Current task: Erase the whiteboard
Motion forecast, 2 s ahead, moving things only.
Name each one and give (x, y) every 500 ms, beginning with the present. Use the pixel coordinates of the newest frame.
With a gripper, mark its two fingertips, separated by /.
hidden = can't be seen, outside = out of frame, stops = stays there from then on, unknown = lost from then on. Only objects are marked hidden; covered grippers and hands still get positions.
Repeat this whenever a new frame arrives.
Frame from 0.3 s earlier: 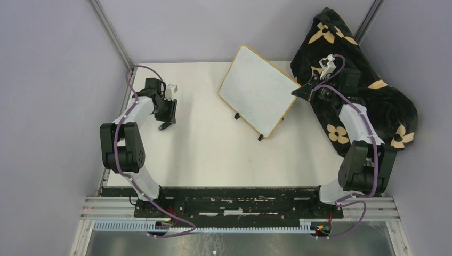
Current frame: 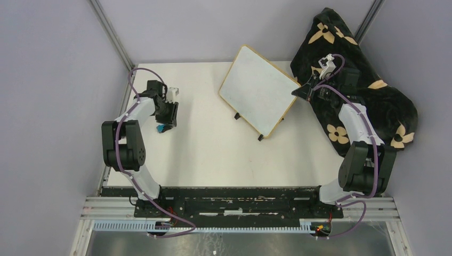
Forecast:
robot's left gripper: (169, 124)/(176, 125) (169, 122)/(177, 123) (161, 111)/(171, 113) (139, 101)/(151, 101) (132, 102)/(150, 101)
robot's right gripper: (293, 93)/(293, 92) (286, 100)/(297, 100) (296, 91)/(311, 90) (319, 89)/(341, 93) (309, 97)/(329, 99)

